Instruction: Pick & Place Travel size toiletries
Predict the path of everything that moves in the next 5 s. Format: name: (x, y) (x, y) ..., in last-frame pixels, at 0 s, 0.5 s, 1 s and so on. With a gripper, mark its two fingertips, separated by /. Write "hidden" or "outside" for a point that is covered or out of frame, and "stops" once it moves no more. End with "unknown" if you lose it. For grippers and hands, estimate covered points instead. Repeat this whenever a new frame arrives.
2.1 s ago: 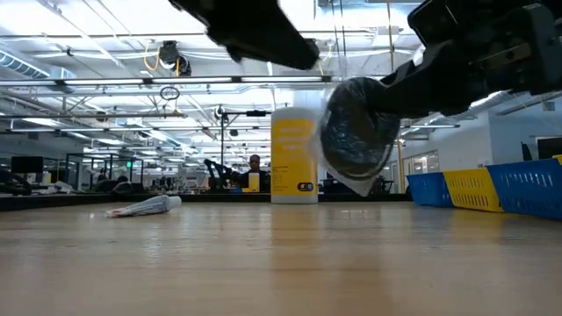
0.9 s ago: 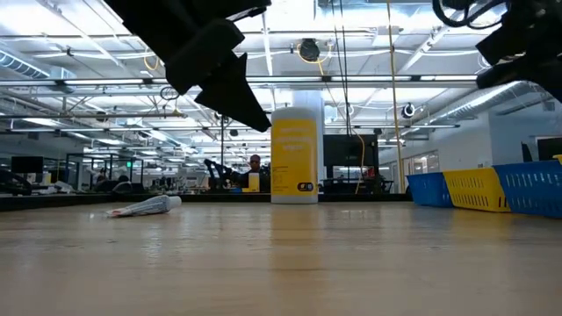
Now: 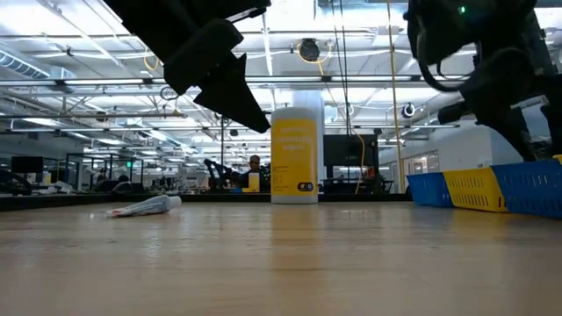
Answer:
black item in clear plastic bag: (544, 163) (541, 174) (541, 179) hidden hidden hidden hidden hidden hidden hidden hidden
robot's left gripper: (266, 128)/(267, 128) (266, 128)/(267, 129) (266, 128)/(267, 129) (266, 128)/(267, 129) (208, 114)/(208, 115) outside outside outside (44, 171)/(44, 171) (55, 202)/(21, 202) (22, 235)/(5, 238)
robot's right gripper: outside/(538, 152) (551, 110)/(522, 116) (539, 147)/(538, 147) (547, 149)/(546, 149) (422, 98)/(422, 98) (408, 75)/(407, 75) (408, 81)/(407, 81) (407, 80)/(407, 80) (407, 80)/(407, 80) (408, 85)/(408, 85) (408, 85)/(408, 85)

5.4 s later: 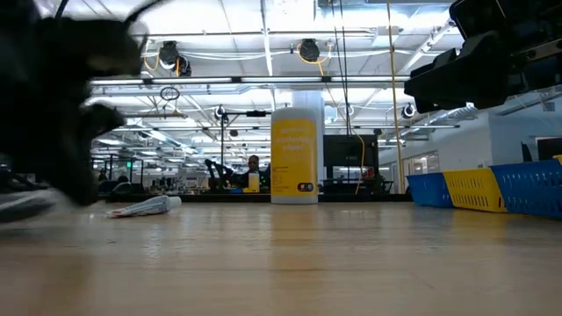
black item in clear plastic bag: (16, 208) (272, 226) (428, 237) (430, 238) (413, 236) (407, 235) (398, 225) (370, 209) (333, 184) (330, 140) (392, 125)
robot's left gripper: (85, 206)/(85, 206) (268, 25)/(268, 24) (301, 31)/(301, 31) (316, 132)/(316, 132) (318, 186)/(318, 185) (313, 170)/(313, 170) (320, 244)/(320, 243) (317, 247)/(317, 247) (320, 244)/(320, 244) (306, 220)/(306, 219) (262, 175)/(262, 175)
robot's right gripper: (408, 85)/(408, 85) (417, 83)/(410, 85) (429, 129)/(379, 133) (535, 196)/(427, 178) (506, 215)/(418, 182) (472, 195)/(397, 172) (486, 259)/(399, 219) (430, 234)/(380, 201) (368, 170)/(356, 157) (358, 150)/(355, 146) (433, 44)/(430, 46)

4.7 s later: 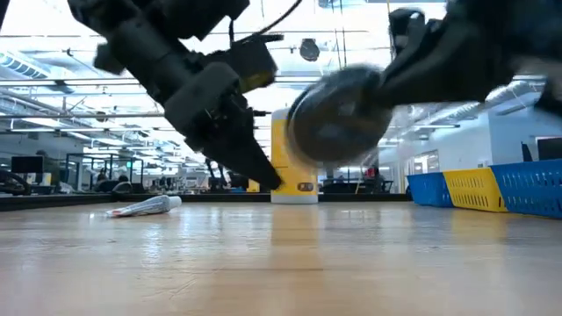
black item in clear plastic bag: (340, 119) (427, 129) (515, 139) (537, 140) (544, 143) (545, 149) (542, 150) (544, 172) hidden hidden hidden
robot's left gripper: (279, 187)/(279, 187) (260, 177)/(261, 177) (262, 174)/(262, 174) (263, 173)/(263, 173) (263, 173)/(264, 173) (263, 173)/(264, 173) (266, 170)/(266, 171) (266, 170)/(267, 170) (266, 170)/(267, 171) (266, 170)/(267, 171) (240, 180)/(241, 181)
robot's right gripper: (373, 106)/(371, 104) (490, 42)/(488, 45) (552, 99)/(552, 101) outside outside outside outside outside (553, 147)/(553, 147) outside (464, 101)/(464, 101)

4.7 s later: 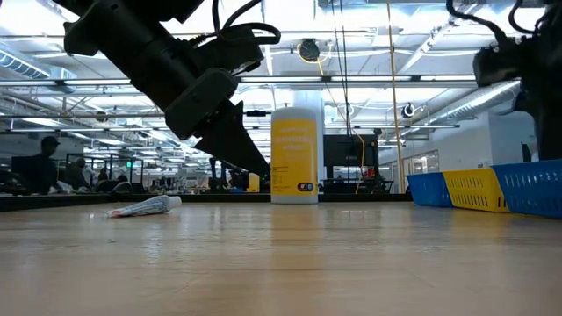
small white toothpaste tube: (147, 207) (147, 207) (147, 207) (165, 191) (212, 152) (254, 157) (293, 193) (335, 193) (378, 169) (419, 134) (439, 145)
robot's left gripper: (266, 171)/(267, 171) (186, 171)/(186, 172) (136, 182)/(145, 188) (174, 211)/(189, 212) (225, 180)/(227, 179) (279, 73)/(281, 69) (265, 116)/(266, 115) (233, 153)/(234, 153) stops
robot's right gripper: (551, 150)/(551, 150) (411, 67)/(411, 67) (402, 83)/(399, 86) (400, 97)/(396, 100) (400, 97)/(396, 101) (345, 107)/(342, 113) (323, 165)/(322, 160) (314, 209)/(313, 203) (346, 194)/(345, 193) (441, 123)/(440, 122) (437, 145)/(435, 142)

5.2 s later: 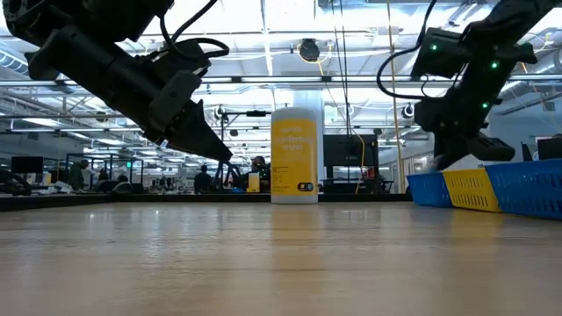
robot's right gripper: (441, 155)/(438, 151) (435, 140)/(431, 131) (451, 147)/(452, 146) (457, 169)/(457, 169) (493, 141)/(493, 141) (518, 154)/(518, 154) (525, 161)/(525, 161) (517, 139)/(517, 139) outside outside (428, 107)/(428, 107)

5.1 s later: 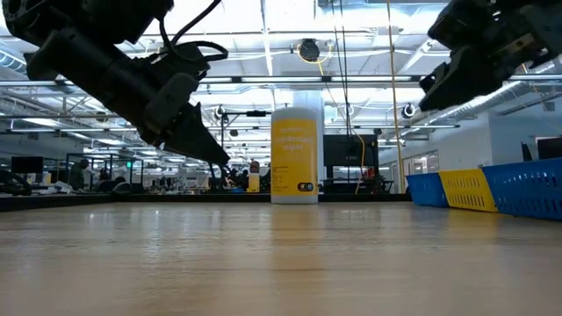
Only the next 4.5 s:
robot's left gripper: (227, 161)/(228, 161) (227, 161)/(228, 161) (227, 161)/(228, 161) (229, 159)/(230, 158) (212, 125)/(212, 124) (148, 104)/(146, 103) (143, 91)/(140, 89) (131, 84)/(128, 81) (122, 71)/(119, 69) (127, 77)/(125, 75)
robot's right gripper: (423, 100)/(423, 100) (454, 61)/(454, 61) (459, 65)/(459, 65) (442, 92)/(442, 92) stops

